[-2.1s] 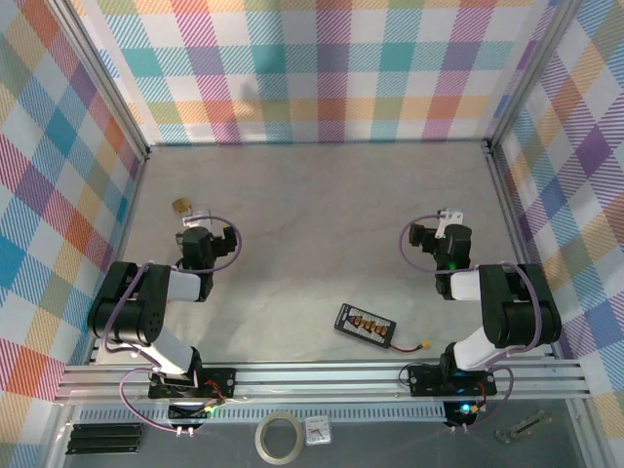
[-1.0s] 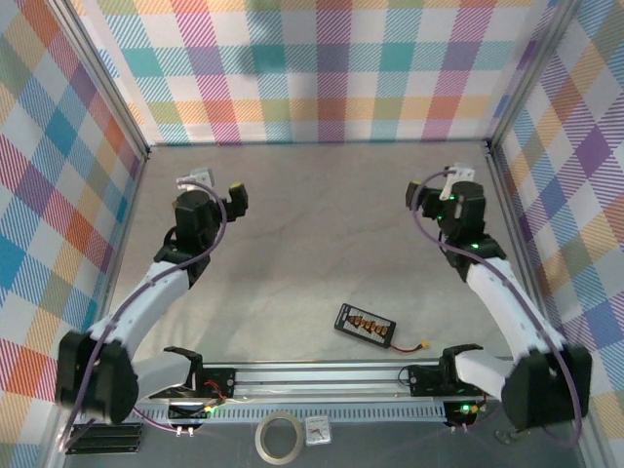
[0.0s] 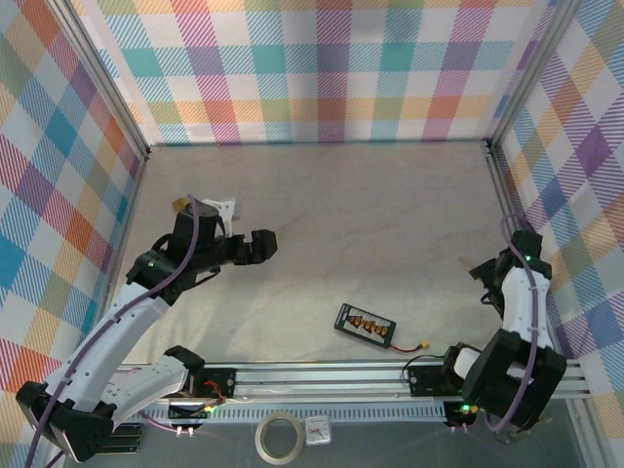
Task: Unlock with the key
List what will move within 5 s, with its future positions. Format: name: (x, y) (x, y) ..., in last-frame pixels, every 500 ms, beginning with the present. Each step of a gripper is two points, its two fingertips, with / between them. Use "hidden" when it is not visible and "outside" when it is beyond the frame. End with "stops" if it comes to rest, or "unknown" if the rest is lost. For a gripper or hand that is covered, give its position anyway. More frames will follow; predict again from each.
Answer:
small silver key: hidden hidden (492, 304) (492, 304) (492, 304) (492, 304) (492, 304) (452, 303) (441, 303) stops
robot's left gripper: (242, 240)/(274, 240) (239, 244)/(271, 243) (239, 245)/(271, 243) (239, 248)/(271, 246) (239, 250)/(271, 248) (239, 252)/(271, 251) (239, 252)/(271, 251) (239, 254)/(272, 252) (249, 258)/(278, 254) stops
robot's right gripper: (482, 281)/(505, 312) (493, 289)/(507, 310) (498, 294)/(511, 311) (498, 295)/(509, 310) (495, 297)/(502, 307) (496, 298)/(501, 305) (495, 298)/(504, 310) (499, 300)/(499, 301) (481, 277)/(483, 281) (427, 279)/(441, 290) (428, 295)/(444, 301)

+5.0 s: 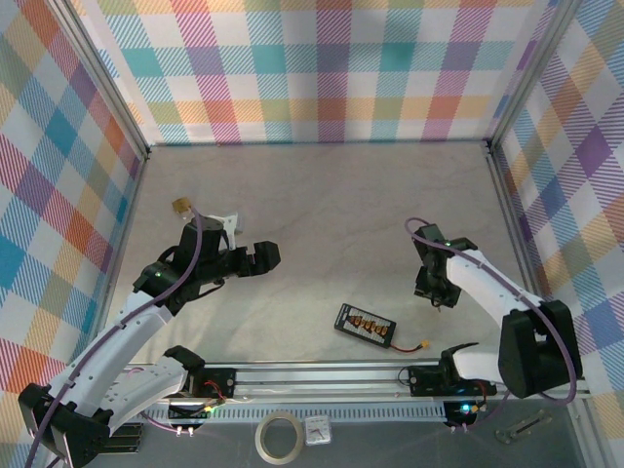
robot's right gripper: (427, 295)/(444, 300) (435, 303)/(450, 308) (431, 304)/(448, 308) (433, 304)/(446, 307) (435, 304)/(440, 305) (432, 303)/(433, 303) (414, 277)/(431, 285) (427, 291)/(447, 303) (425, 292)/(444, 306) (421, 292)/(441, 307) (431, 297)/(440, 304)

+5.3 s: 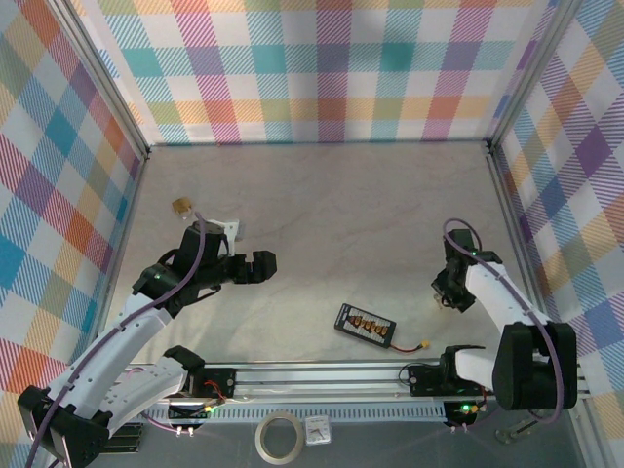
robot's right gripper: (448, 297)/(451, 299) (448, 306)/(449, 306) (434, 305)/(435, 306) (427, 291)/(428, 292) (431, 286)/(444, 295) (430, 300)/(443, 308) (433, 297)/(441, 302) (436, 296)/(437, 296) (423, 289)/(424, 289) (439, 283)/(453, 291) (435, 284)/(446, 291)

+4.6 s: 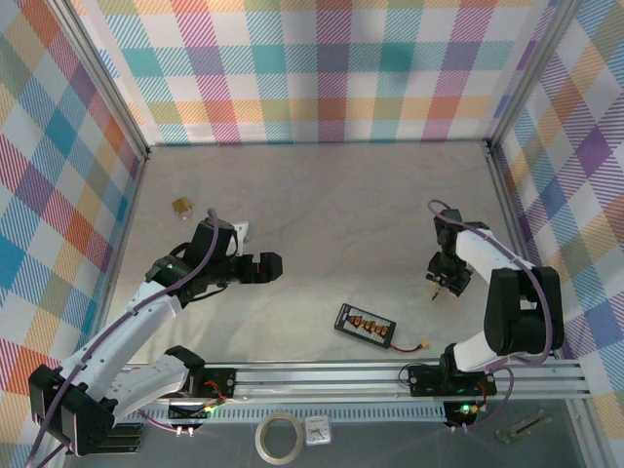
small silver key: (437, 292) (437, 292) (436, 291) (432, 284) (424, 273) (366, 244) (348, 246) (345, 249) (342, 252) (338, 252) (335, 258)
robot's left gripper: (249, 267)/(280, 266) (249, 267)/(280, 266) (249, 267)/(280, 267) (248, 267)/(279, 266) (255, 265)/(284, 263) (311, 257)/(326, 247) (330, 267)/(340, 251) (333, 262)/(338, 246) (337, 265)/(342, 247) (340, 263)/(343, 241) (341, 262)/(343, 240)
robot's right gripper: (438, 283)/(452, 291) (434, 285)/(446, 293) (437, 286)/(446, 292) (442, 286)/(443, 287) (433, 272)/(433, 273) (376, 237)/(377, 238) (357, 239)/(358, 239) (350, 244)/(350, 244) (348, 246)/(349, 246) (341, 247)/(341, 248) (335, 261)/(335, 261)

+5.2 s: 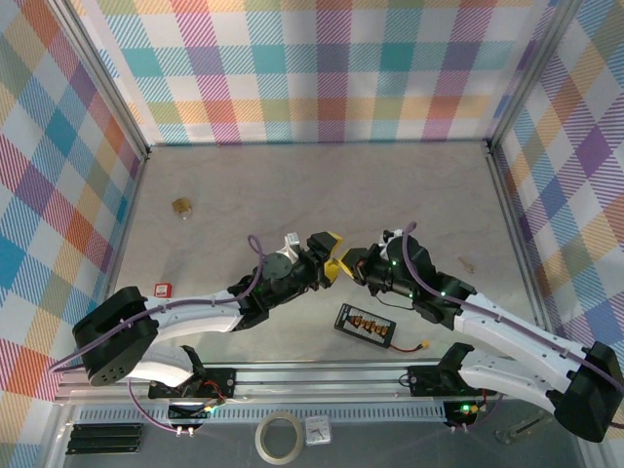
small silver key: (334, 260) (339, 262) (342, 265) (343, 265) (343, 260) (339, 260) (340, 264) (346, 263) (351, 258) (349, 257) (339, 264)
robot's left gripper: (341, 260)/(341, 240) (339, 256)/(340, 242) (341, 256)/(342, 250) (342, 257)/(342, 257) (336, 264)/(340, 251) (334, 272)/(339, 251) (341, 268)/(343, 250) (307, 273)/(317, 256) (332, 276)/(343, 258) (342, 270)/(343, 247) (342, 265)/(340, 242)
robot's right gripper: (340, 258)/(340, 259) (346, 263)/(346, 263) (346, 263)/(346, 264) (349, 265)/(349, 266) (348, 259)/(348, 260) (344, 256)/(345, 256) (343, 259)/(343, 259) (372, 225)/(372, 225) (356, 230)/(357, 230) (344, 250)/(345, 250) (330, 260)/(330, 260)

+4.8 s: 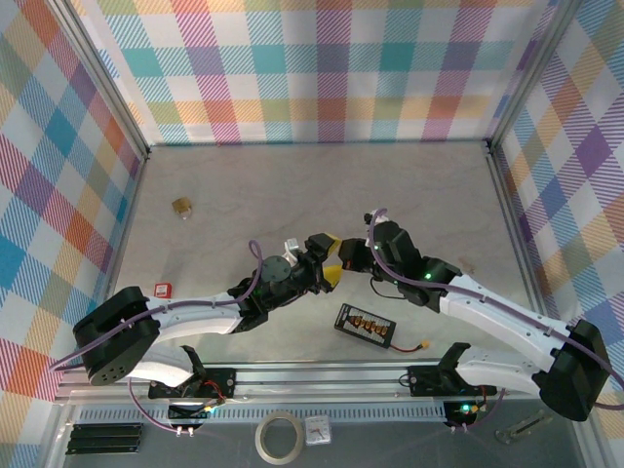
small silver key: (342, 259) (335, 270) (339, 270) (338, 263) (337, 257) (335, 251) (328, 250) (324, 248) (326, 248) (332, 252) (335, 254)
robot's left gripper: (342, 266)/(340, 242) (341, 263)/(340, 244) (340, 258)/(340, 252) (341, 257)/(341, 257) (326, 221)/(326, 221) (332, 220)/(332, 220) (335, 223)/(335, 223) (335, 223)/(335, 223) (335, 224)/(335, 223) (270, 224)/(284, 205) (204, 238)/(233, 215)
robot's right gripper: (339, 248)/(340, 248) (331, 263)/(331, 263) (337, 266)/(338, 266) (341, 270)/(342, 270) (346, 251)/(355, 256) (336, 249)/(337, 252) (330, 248)/(330, 250) (328, 248)/(328, 249) (329, 248)/(329, 248) (341, 259)/(341, 259) (338, 259)/(339, 259)

